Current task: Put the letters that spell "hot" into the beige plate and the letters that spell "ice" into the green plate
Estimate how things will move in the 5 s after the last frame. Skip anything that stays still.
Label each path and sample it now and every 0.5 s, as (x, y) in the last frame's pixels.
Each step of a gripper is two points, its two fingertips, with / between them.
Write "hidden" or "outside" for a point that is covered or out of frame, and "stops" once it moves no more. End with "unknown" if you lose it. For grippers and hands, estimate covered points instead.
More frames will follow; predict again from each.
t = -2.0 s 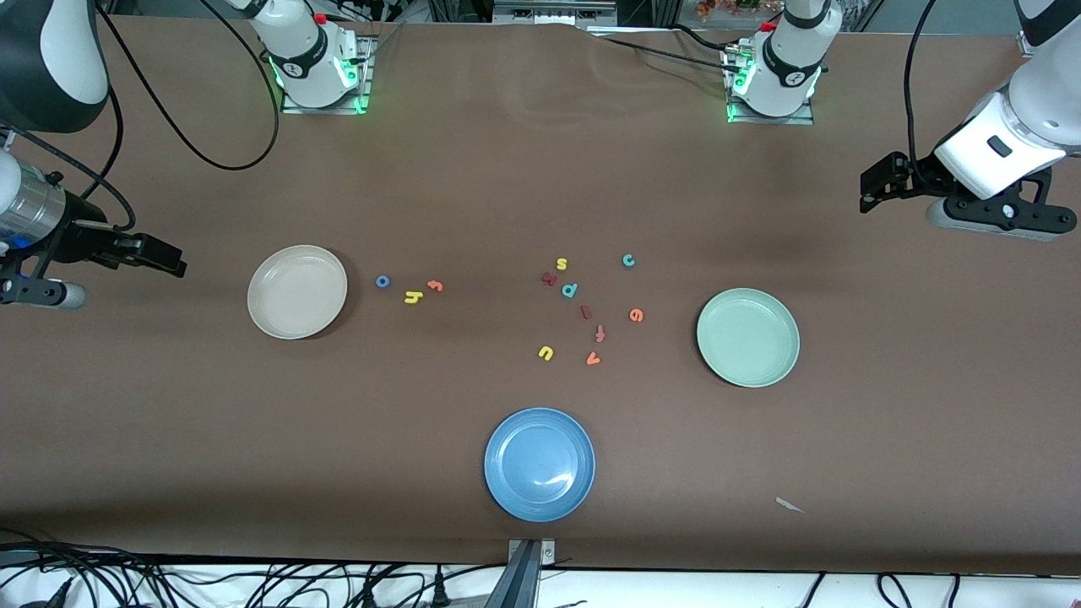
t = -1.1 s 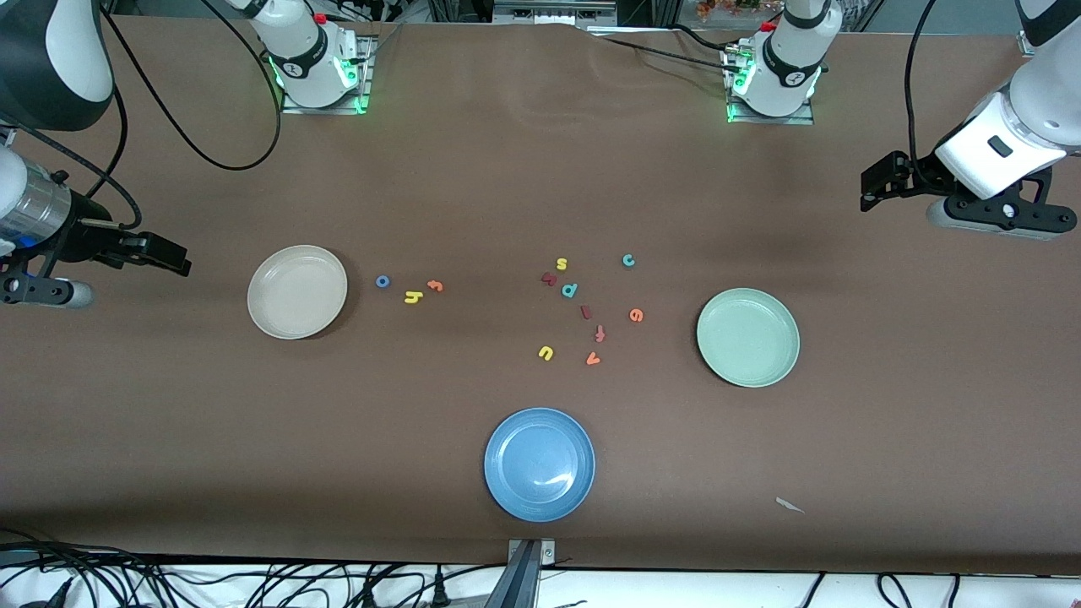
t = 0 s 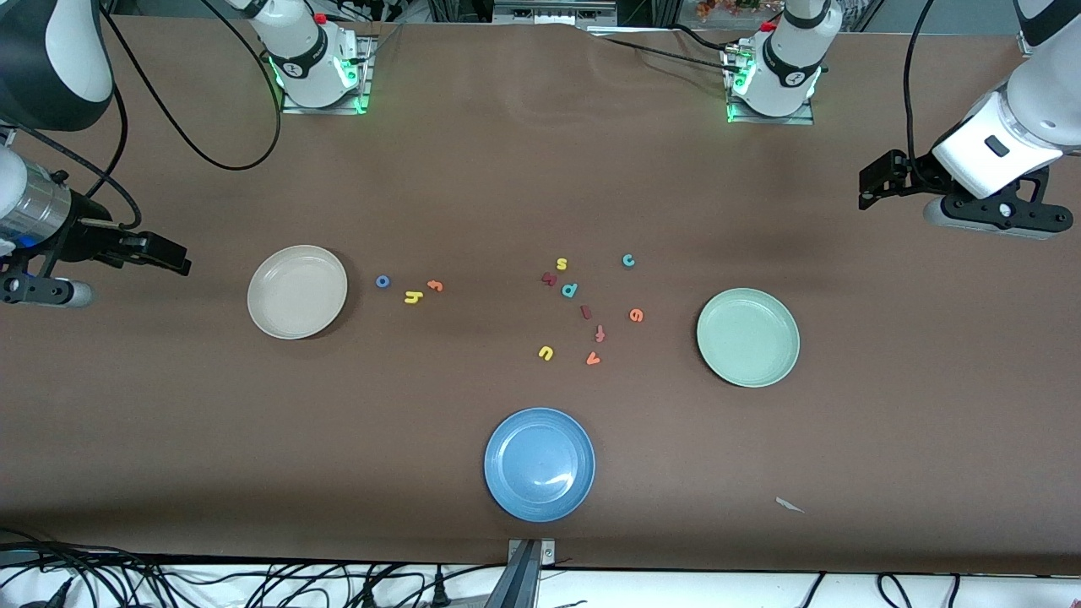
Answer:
robot's right gripper: (127, 264)/(186, 270) (126, 264)/(185, 270) (126, 264)/(186, 270) (126, 264)/(186, 270) (126, 264)/(186, 270) (126, 264)/(186, 270) (126, 264)/(186, 270) (126, 264)/(187, 270) (124, 264)/(186, 270) (124, 264)/(185, 270) (177, 266)/(238, 268)

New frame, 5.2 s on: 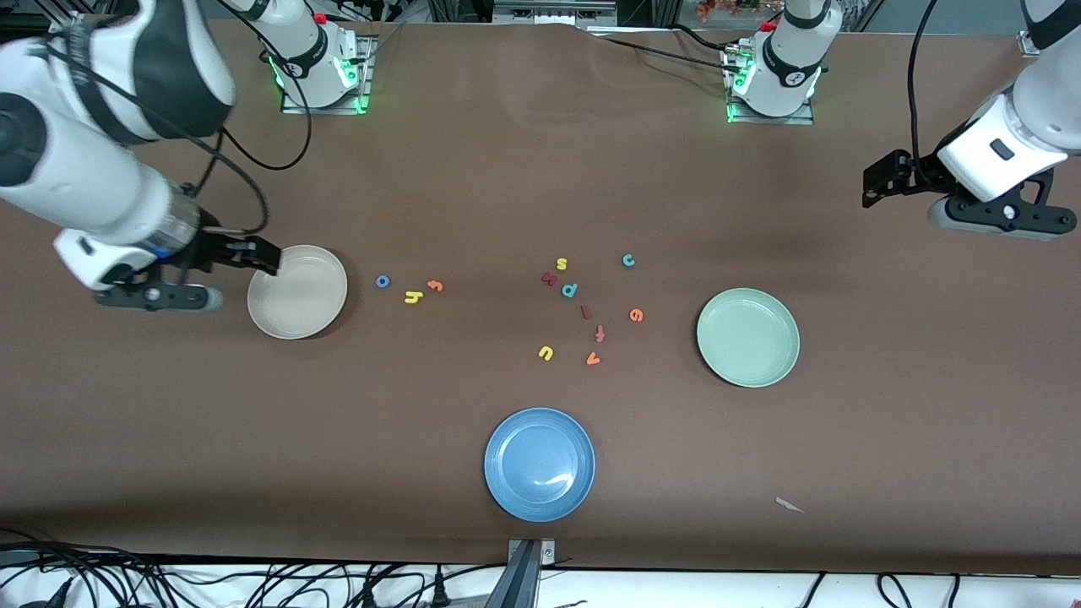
robot's left gripper: (866, 201)/(933, 210) (840, 242)/(903, 252) (759, 273)/(816, 289) (670, 286)/(724, 295) (617, 306)/(664, 300) (594, 307)/(624, 302) (573, 306)/(601, 302) (573, 305)/(593, 302) (581, 306)/(586, 306) (610, 306)/(614, 305) (687, 330)/(692, 330)
robot's right gripper: (214, 268)/(274, 270) (289, 291)/(342, 291) (348, 306)/(394, 304) (356, 288)/(395, 287) (369, 283)/(394, 282) (370, 283)/(395, 282) (371, 283)/(394, 281) (378, 282)/(391, 282) (364, 279)/(378, 279) (275, 281)/(290, 281) (274, 290)/(288, 289)

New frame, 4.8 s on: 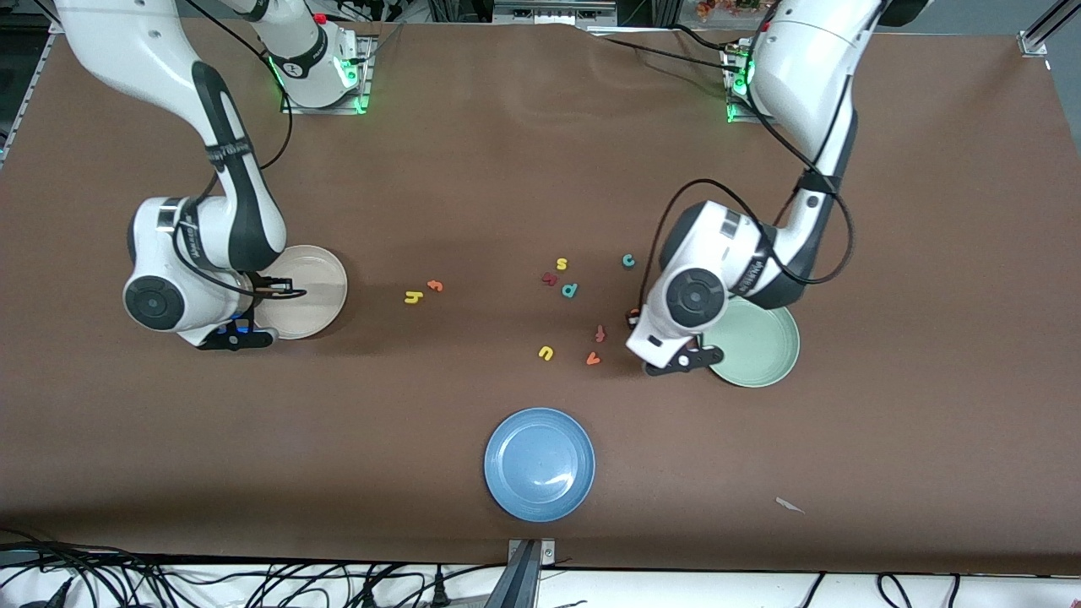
robot's left gripper: (656, 318)/(661, 317) (720, 339)/(725, 339) (713, 337)/(728, 336) (649, 326)/(695, 325) (614, 310)/(652, 314) (619, 311)/(649, 317) (625, 311)/(638, 314) (665, 310)/(679, 312) (715, 320)/(729, 322) (724, 320)/(753, 327) (666, 298)/(711, 307)
robot's right gripper: (268, 285)/(282, 284) (274, 291)/(290, 290) (263, 296)/(309, 297) (338, 291)/(384, 299) (377, 297)/(419, 301) (386, 300)/(424, 303) (391, 299)/(428, 302) (399, 298)/(432, 300) (406, 299)/(425, 300) stops

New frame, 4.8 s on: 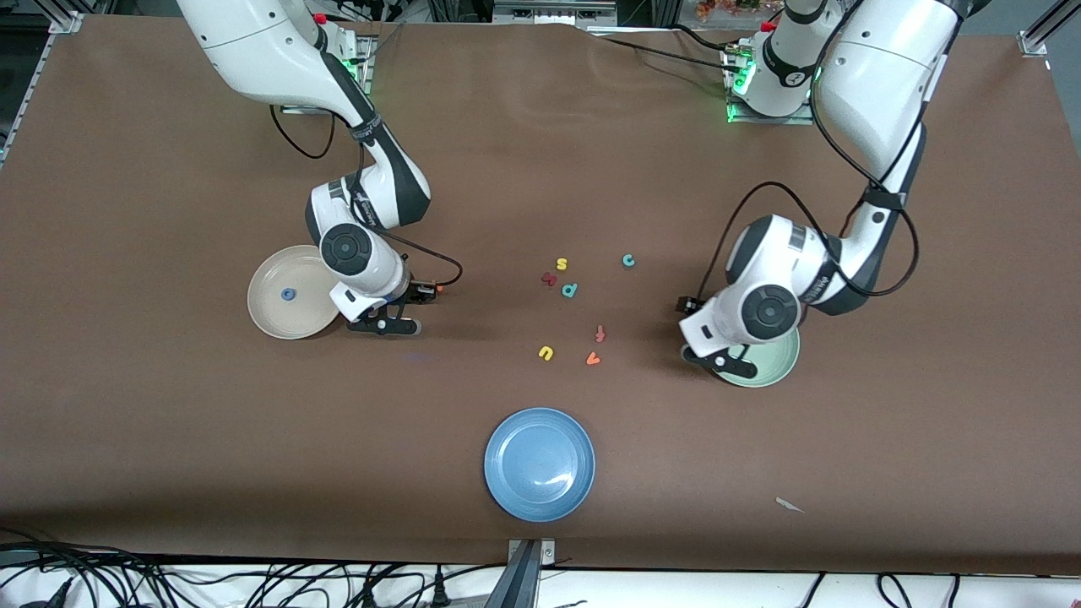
robot's left gripper: (692, 310)/(736, 322) (626, 275)/(669, 279) (611, 255)/(643, 260) (613, 253)/(640, 258) (619, 261)/(638, 265) (620, 260)/(636, 264) (622, 261)/(634, 264) (675, 283)/(688, 287) (727, 314)/(740, 319) (711, 315)/(748, 328) (745, 308)/(799, 321)
robot's right gripper: (407, 299)/(420, 300) (403, 294)/(415, 297) (397, 287)/(409, 294) (403, 290)/(417, 302) (407, 286)/(420, 297) (410, 277)/(426, 292) (411, 279)/(427, 295) (410, 280)/(426, 295) (414, 284)/(423, 293) (409, 284)/(418, 294) (335, 290)/(348, 298)

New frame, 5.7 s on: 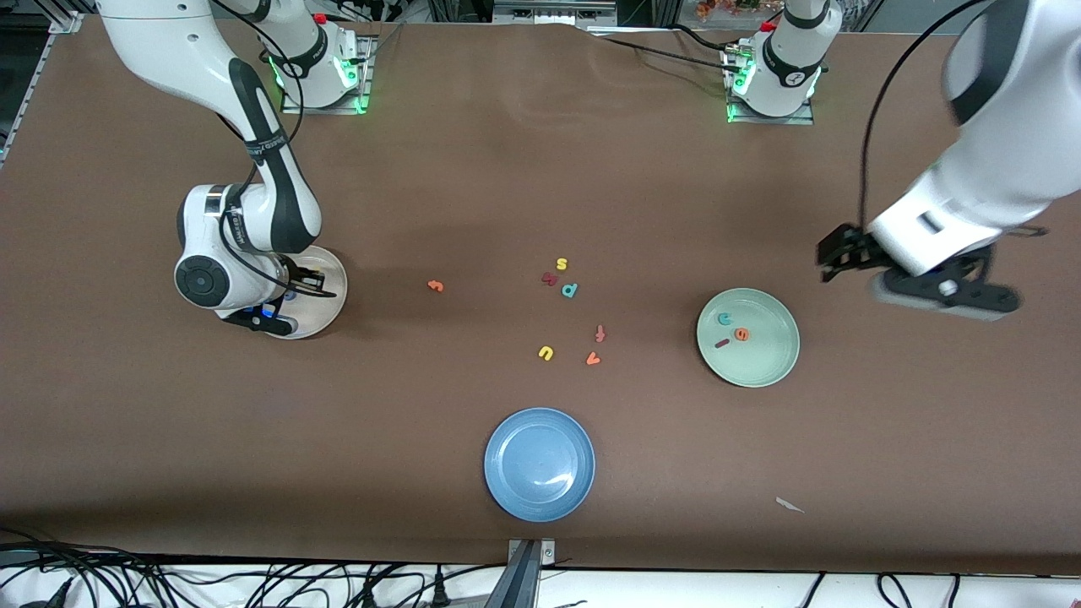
robot's left gripper: (824, 277)/(894, 289) (867, 215)/(939, 227) (844, 210)/(914, 224) (843, 209)/(914, 223) (844, 206)/(914, 219) (842, 197)/(911, 208) stops
robot's right gripper: (297, 271)/(316, 275) (294, 277)/(340, 285) (394, 288)/(439, 282) (413, 295)/(452, 281) (415, 293)/(450, 280) (423, 291)/(442, 284) (426, 290)/(439, 285) (427, 290)/(437, 286) (417, 293)/(425, 291) (358, 293)/(367, 292) (290, 269)/(299, 270)

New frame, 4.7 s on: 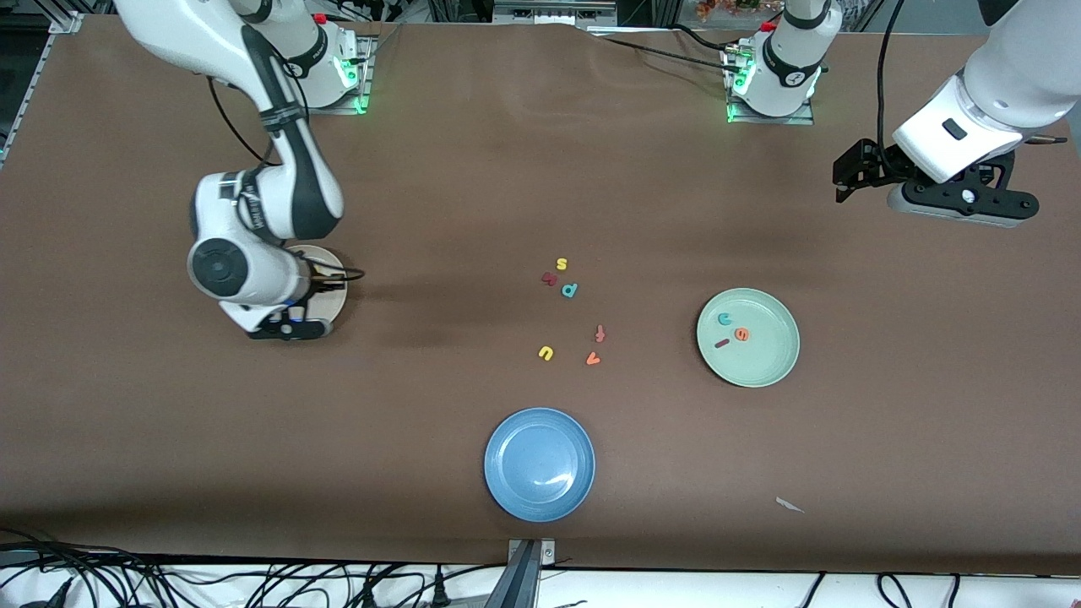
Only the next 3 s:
robot's right gripper: (320, 286)/(329, 286) (289, 260)/(300, 261) (250, 278)/(285, 281) (181, 284)/(239, 288) (149, 278)/(210, 282) (119, 279)/(185, 281) (129, 283)/(193, 285)

